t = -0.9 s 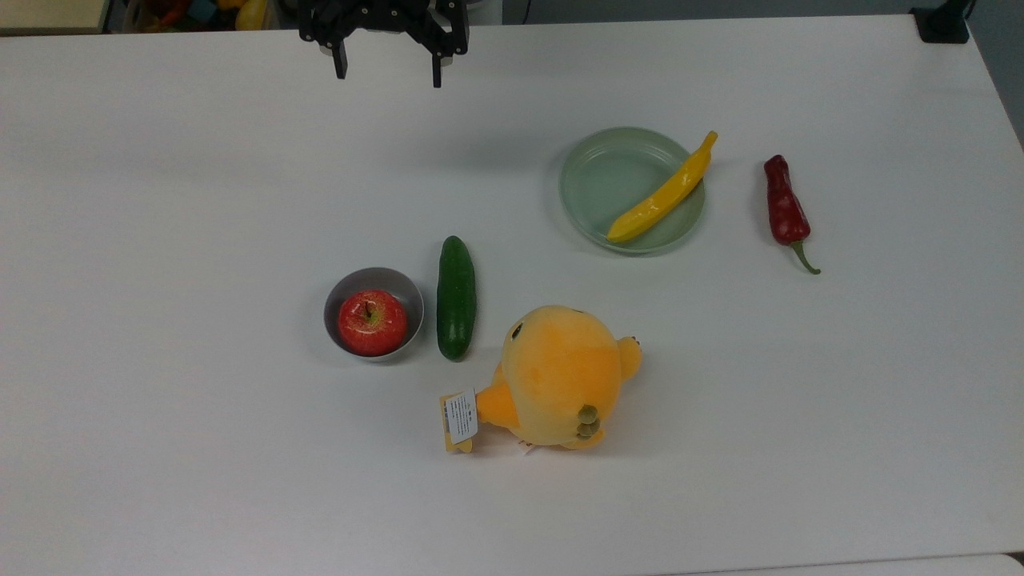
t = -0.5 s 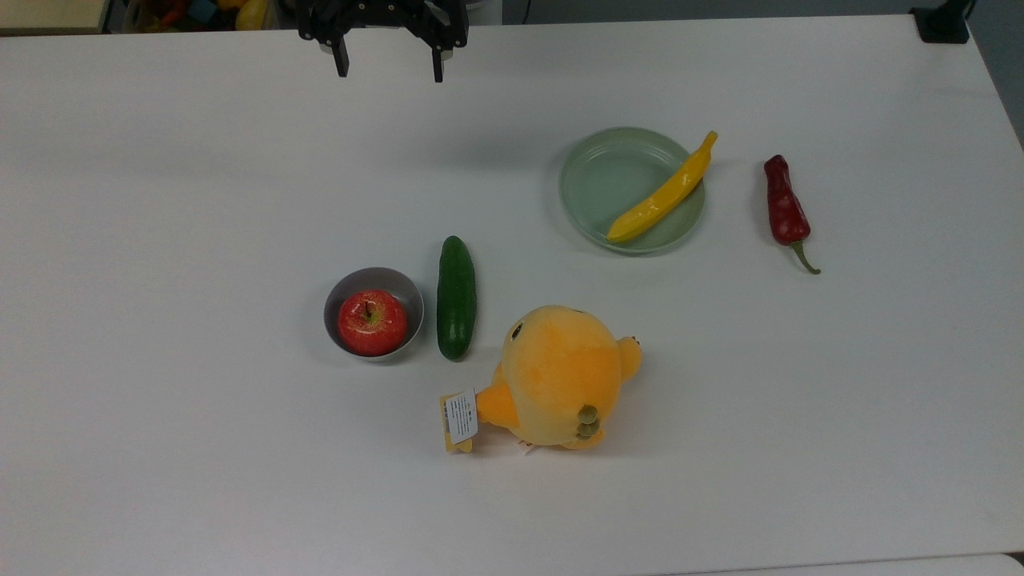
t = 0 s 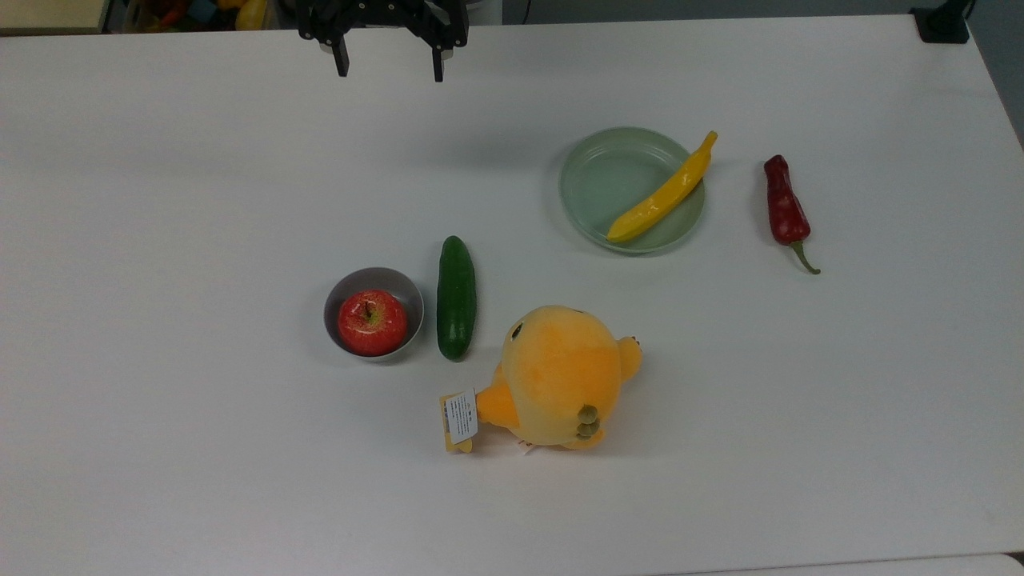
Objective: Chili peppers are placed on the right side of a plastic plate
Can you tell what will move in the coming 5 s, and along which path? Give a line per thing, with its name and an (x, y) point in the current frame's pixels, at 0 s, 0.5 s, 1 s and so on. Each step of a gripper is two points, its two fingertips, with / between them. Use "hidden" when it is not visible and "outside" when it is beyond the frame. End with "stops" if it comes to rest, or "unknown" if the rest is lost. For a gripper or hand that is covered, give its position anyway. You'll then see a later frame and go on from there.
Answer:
gripper: (349, 73)/(435, 78) (360, 75)/(446, 79) (375, 104)/(460, 106) (442, 107)/(526, 102) (604, 168)/(680, 148) (761, 126)/(838, 115) (774, 159)/(845, 157) (758, 184)/(826, 183) (752, 193)/(817, 192) (772, 207)/(800, 206) (774, 208)/(801, 207)

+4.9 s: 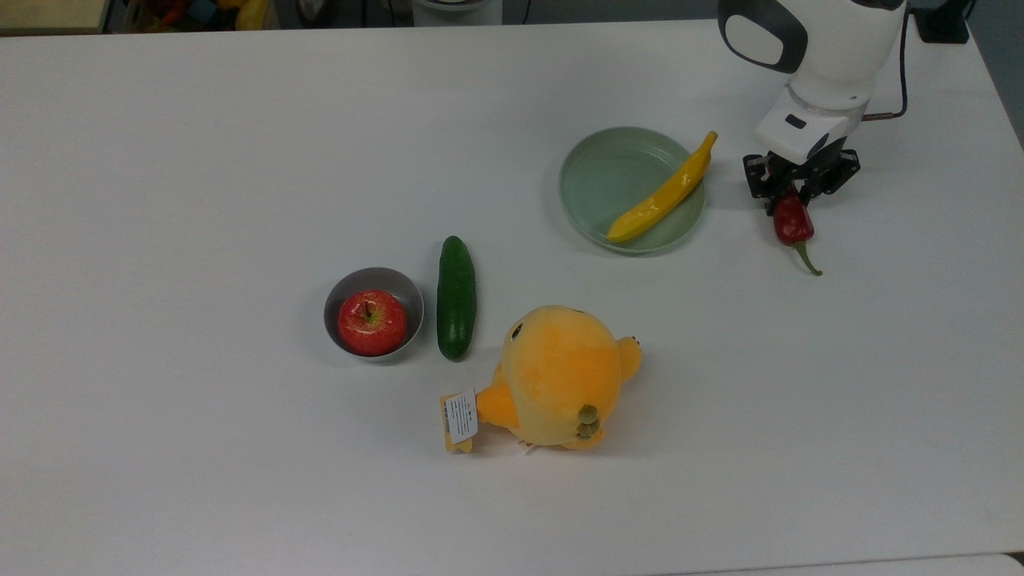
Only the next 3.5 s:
red chili pepper: (790, 211) (790, 178) (671, 172) (591, 184) (552, 191) (539, 201) (531, 208) (531, 208)
gripper: (772, 208)/(799, 207) (823, 188)/(856, 186) (653, 164)/(682, 168) (552, 179)/(580, 184) (537, 183)/(563, 188) (519, 180)/(575, 189) (516, 179)/(579, 190) (448, 117)/(522, 132)

